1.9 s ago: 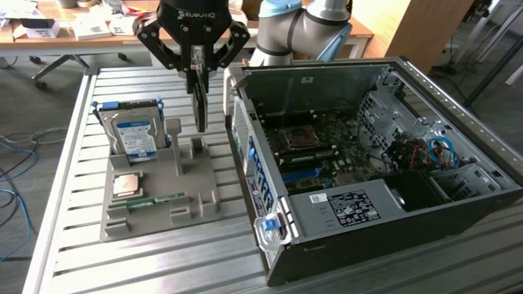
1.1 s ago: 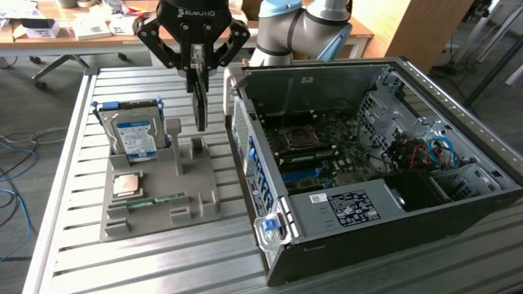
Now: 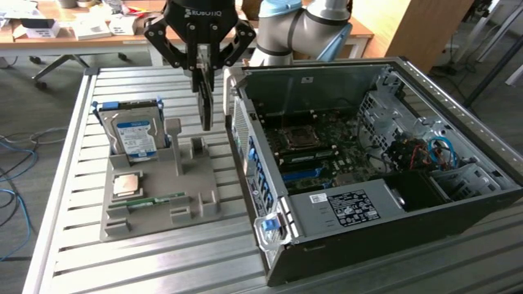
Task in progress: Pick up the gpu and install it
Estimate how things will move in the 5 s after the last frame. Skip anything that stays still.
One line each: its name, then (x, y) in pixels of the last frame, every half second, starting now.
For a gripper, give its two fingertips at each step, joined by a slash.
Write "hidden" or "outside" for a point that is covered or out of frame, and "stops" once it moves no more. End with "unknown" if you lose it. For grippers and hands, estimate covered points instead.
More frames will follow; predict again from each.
graphics card: (205, 94) (210, 94) (216, 93) (222, 92) (228, 92) (233, 91) (238, 91) (244, 90) (249, 89) (255, 89) (261, 88)
gripper: (209, 90)/(198, 90) (214, 89)/(202, 90) (219, 89)/(208, 89) (225, 88)/(214, 89) (230, 88)/(219, 88) (235, 87)/(224, 88) (240, 87)/(229, 87) (245, 86)/(234, 87) (250, 86)/(239, 86) (255, 85)/(244, 86) (261, 85)/(251, 85)

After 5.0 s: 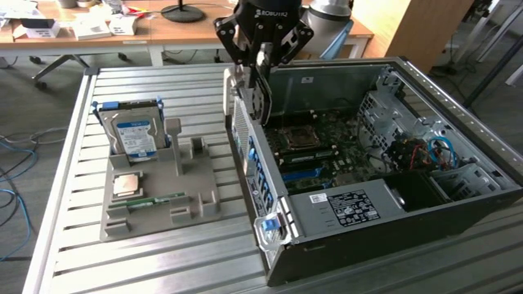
graphics card: (261, 88) (269, 88) (276, 87) (284, 87) (295, 86) (305, 84) (314, 82) (324, 80) (333, 78) (344, 76) (354, 75)
gripper: (261, 85)/(251, 85) (268, 84)/(258, 84) (276, 83)/(266, 84) (285, 82)/(276, 83) (296, 81)/(287, 82) (307, 80)/(298, 81) (318, 79)/(309, 80) (328, 78)/(319, 79) (338, 77)/(330, 78) (350, 76)/(341, 76) (360, 75)/(352, 75)

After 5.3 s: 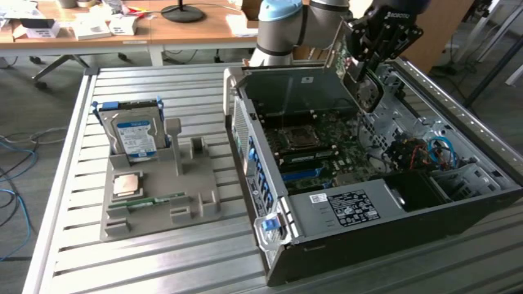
graphics card: (360, 74) (366, 73) stops
gripper: (365, 75)/(357, 75) (373, 74)/(366, 74) (378, 73)/(370, 74) stops

